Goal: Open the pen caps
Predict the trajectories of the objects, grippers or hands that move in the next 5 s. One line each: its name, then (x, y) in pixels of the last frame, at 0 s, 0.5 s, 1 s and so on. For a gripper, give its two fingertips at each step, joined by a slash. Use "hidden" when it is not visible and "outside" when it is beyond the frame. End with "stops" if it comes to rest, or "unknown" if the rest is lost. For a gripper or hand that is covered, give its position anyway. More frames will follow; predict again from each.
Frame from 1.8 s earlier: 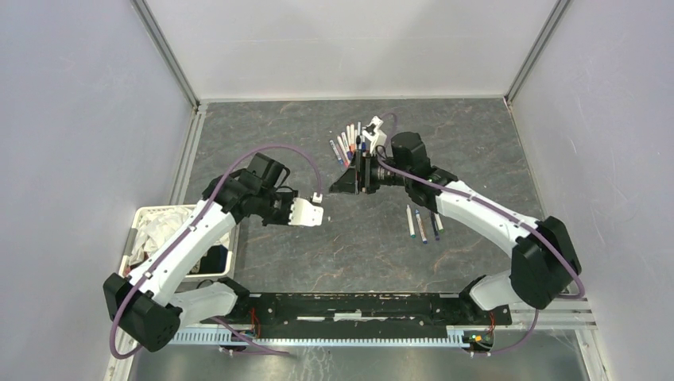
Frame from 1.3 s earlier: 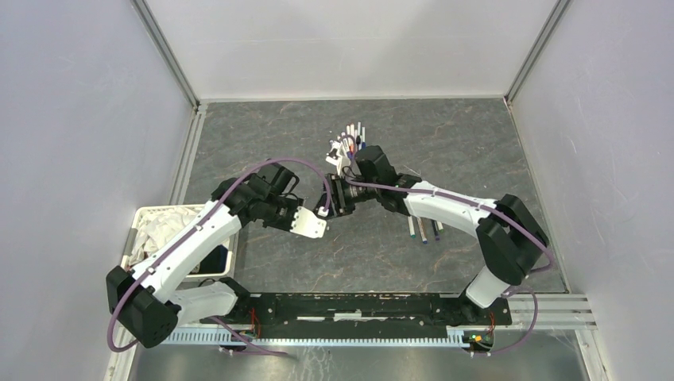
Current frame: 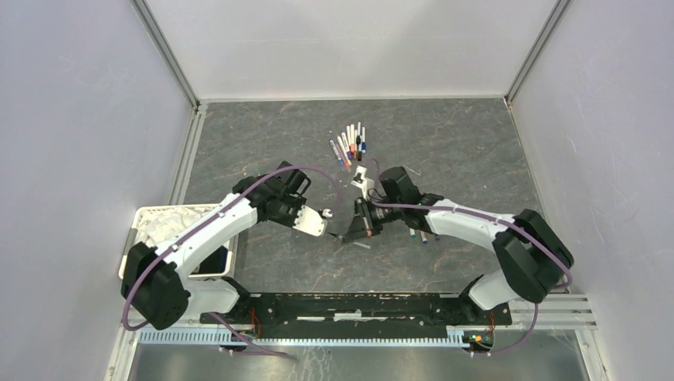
thin dark pen: (348, 239) (401, 210) (423, 217) stops
white marker with blue tip: (363, 139) (363, 139) (363, 139) (363, 139) (363, 139) (363, 139) (363, 139) (364, 142) (365, 152) (362, 173) (359, 178)
blue marker cap: (363, 147) (363, 147) (363, 147) (363, 147) (363, 147) (363, 147) (363, 147) (366, 148) (370, 158) (370, 179) (370, 182)
white marker with black cap: (359, 145) (359, 145) (359, 145) (359, 145) (359, 145) (359, 145) (359, 146) (359, 149) (361, 161) (362, 178) (362, 183)
slim pen with blue band: (337, 153) (337, 153) (337, 153) hidden hidden (337, 153) (337, 153) (336, 153) (332, 156) (322, 165) (325, 166)
slim pen with pink band: (343, 154) (343, 154) (343, 154) (343, 154) (343, 154) (343, 154) (343, 154) (343, 154) (338, 158) (329, 167) (333, 169)
white marker with lavender cap: (347, 148) (347, 148) (347, 148) (347, 148) (347, 148) (347, 148) (347, 148) (345, 150) (339, 153) (328, 158) (332, 160)
white marker with red cap: (351, 140) (351, 140) (351, 140) (351, 140) (351, 140) (351, 140) (351, 140) (348, 141) (341, 144) (329, 149) (333, 149)
slim white pen with black cap: (359, 135) (359, 135) (359, 135) (359, 135) (359, 135) (359, 135) (359, 134) (356, 134) (349, 143) (347, 159) (349, 163)
slim pen with orange band: (353, 142) (353, 142) (353, 142) (353, 142) (353, 142) (353, 142) (353, 142) (351, 144) (345, 150) (338, 156) (341, 157)
robot's left gripper: (281, 209)/(281, 209) (295, 208)/(294, 210) (305, 204)/(305, 207) (312, 170)/(314, 183) (298, 139)/(313, 164) (285, 134)/(307, 151) (290, 149)/(311, 162) (295, 148)/(314, 155) (293, 152)/(311, 159) (294, 157)/(311, 164) (307, 157)/(324, 166)
robot's right gripper: (343, 241)/(343, 241) (396, 211)/(396, 211) (427, 217)/(427, 217) (427, 215)/(428, 215) (421, 203)/(433, 203) (378, 141)/(396, 142) (353, 124)/(374, 125) (347, 126)/(366, 126) (329, 144)/(346, 142) (331, 164)/(347, 162) (341, 172)/(358, 171)

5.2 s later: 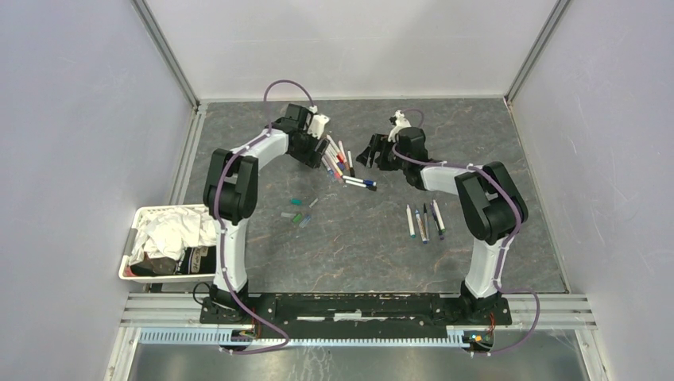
white marker with blue tip: (358, 180) (358, 180) (358, 180) (359, 183) (360, 184) (360, 184) (361, 184) (362, 186) (364, 190) (364, 198) (364, 198)
white marker with black cap: (361, 185) (361, 185) (361, 185) (361, 187) (360, 188) (360, 188) (360, 188) (360, 190) (359, 193) (358, 204) (358, 204)
slim pen with blue band: (326, 166) (325, 164) (325, 164) (325, 164) (325, 164) (327, 164) (333, 163) (334, 167) (335, 174) (343, 178) (343, 178)
slim pen with pink band: (335, 170) (335, 170) (334, 169) (334, 169) (335, 169) (336, 169) (337, 169) (337, 172) (337, 178) (345, 186) (345, 185)
white marker with lavender cap: (335, 161) (335, 161) (336, 162) (337, 162) (337, 162) (339, 163) (346, 164) (349, 167) (350, 170) (356, 168) (357, 167)
white marker with red cap: (336, 148) (335, 148) (339, 148) (346, 150) (351, 152) (352, 152) (356, 152) stops
slim white pen with black cap: (351, 164) (351, 164) (351, 164) (354, 164) (356, 164) (357, 165) (362, 167) (364, 171) (365, 176) (365, 183) (365, 183)
slim pen with orange band: (343, 157) (343, 157) (344, 157) (351, 157) (356, 157) (357, 157) (361, 159) (363, 161) (365, 163) stops
robot's left gripper: (302, 156)/(318, 165) (294, 131)/(311, 139) (316, 134)/(333, 143) (327, 144)/(343, 154) (284, 140)/(302, 147) (299, 155)/(315, 163) (318, 142)/(334, 150) (328, 144)/(344, 153) (328, 153)/(343, 162) (331, 158)/(346, 168) (289, 141)/(312, 152)
robot's right gripper: (357, 159)/(375, 160) (354, 165)/(370, 166) (351, 179)/(367, 178) (357, 185)/(370, 183) (364, 162)/(382, 162) (366, 161)/(384, 164) (370, 159)/(388, 163) (363, 141)/(380, 146) (354, 157)/(370, 161) (362, 166)/(380, 169) (369, 183)/(386, 181)

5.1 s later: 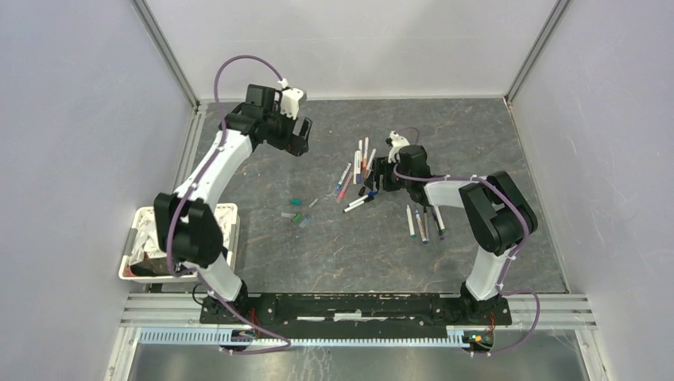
white marker with blue tip: (363, 198) (362, 198) (362, 199) (361, 199) (357, 198) (355, 197) (353, 187) (351, 171) (344, 162) (335, 159) (330, 161)
blue marker cap: (373, 194) hidden hidden hidden hidden hidden hidden (355, 181) (347, 180) (337, 179) (331, 181)
robot's left gripper: (283, 137)/(307, 149) (267, 144)/(292, 156) (267, 148)/(292, 159) (267, 147)/(292, 159) (249, 131)/(277, 146) (252, 134)/(279, 149) (258, 137)/(285, 152) (283, 145)/(304, 160) (317, 143)/(329, 153) (328, 150)/(336, 156) (334, 152)/(335, 153)
robot's right gripper: (366, 183)/(382, 180) (359, 192)/(372, 187) (366, 208)/(377, 203) (363, 197)/(373, 193) (356, 195)/(364, 190) (361, 203)/(366, 199) (359, 196)/(361, 195) (357, 171)/(359, 170) (344, 173)/(346, 173) (336, 169)/(338, 169) (328, 171)/(330, 171)

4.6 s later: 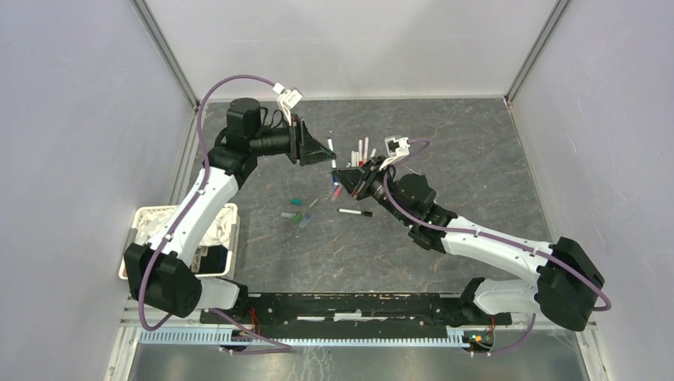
white marker with blue tip: (333, 159) (329, 162) (324, 172) (328, 195) (329, 194) (330, 193) (339, 181) (350, 170) (351, 174) (353, 175) (334, 189)
blue marker cap: (336, 179) (329, 182) (321, 188) (322, 208) (323, 208) (324, 207) (332, 196) (341, 185) (342, 189) (343, 187) hidden
robot's left gripper: (330, 151)/(336, 155) (335, 154)/(335, 154) (334, 166)/(334, 166) (339, 192)/(339, 192) (338, 193)/(338, 193) (340, 190)/(340, 190) (341, 178)/(344, 192) (339, 185)/(341, 198) (342, 193)/(343, 199) (343, 195)/(343, 196) (315, 194)/(315, 194)
robot's right gripper: (334, 170)/(336, 169) (328, 172)/(330, 172) (338, 164)/(349, 159) (333, 172)/(342, 165) (334, 177)/(339, 172) (334, 176)/(335, 175) (340, 167)/(340, 167) (362, 152)/(362, 152) (361, 156)/(361, 156) (363, 157)/(363, 157) (360, 152)/(373, 147)

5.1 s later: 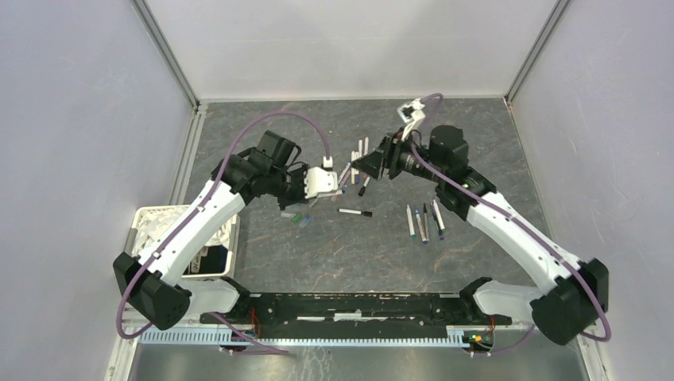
robot's left gripper: (309, 199)/(309, 199) (307, 212)/(307, 212) (308, 212)/(308, 212) (324, 206)/(324, 206) (337, 200)/(337, 200) (338, 195)/(338, 195) (286, 192)/(286, 192) (302, 211)/(302, 211) (309, 218)/(309, 218) (313, 209)/(306, 229) (315, 211)/(311, 226)
robot's right gripper: (352, 163)/(363, 157) (325, 215)/(333, 209) (323, 218)/(324, 218) (340, 218)/(341, 218) (357, 213)/(357, 212) (364, 212)/(365, 211) (362, 238)/(372, 230) (347, 229)/(356, 223) (327, 227)/(333, 221) (330, 232)/(330, 232) (330, 233)/(330, 233)

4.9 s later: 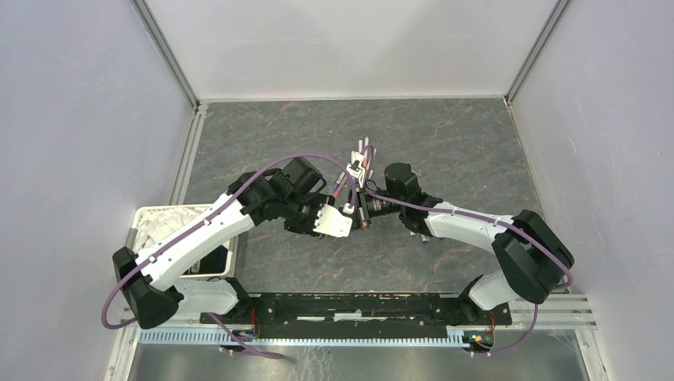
white marker with blue tip: hidden hidden hidden hidden (364, 244) (399, 235) (424, 214) (431, 218) stops
robot's left gripper: (315, 209)/(310, 227) (315, 228)/(314, 229) (313, 229)/(313, 231) (312, 228)/(311, 229) (258, 189)/(257, 191) (295, 210)/(295, 211) (302, 210)/(303, 212) (305, 183)/(309, 204) (276, 123)/(296, 151) (282, 131)/(302, 157) (282, 133)/(303, 159)
robot's right gripper: (330, 232)/(330, 232) (328, 235)/(330, 234) (324, 241)/(325, 239) (321, 242)/(321, 242) (370, 278)/(370, 278) (387, 228)/(388, 228) (420, 208)/(421, 208) (429, 210)/(430, 210) (431, 213)/(431, 213) (429, 213)/(433, 213) (425, 207)/(429, 207)

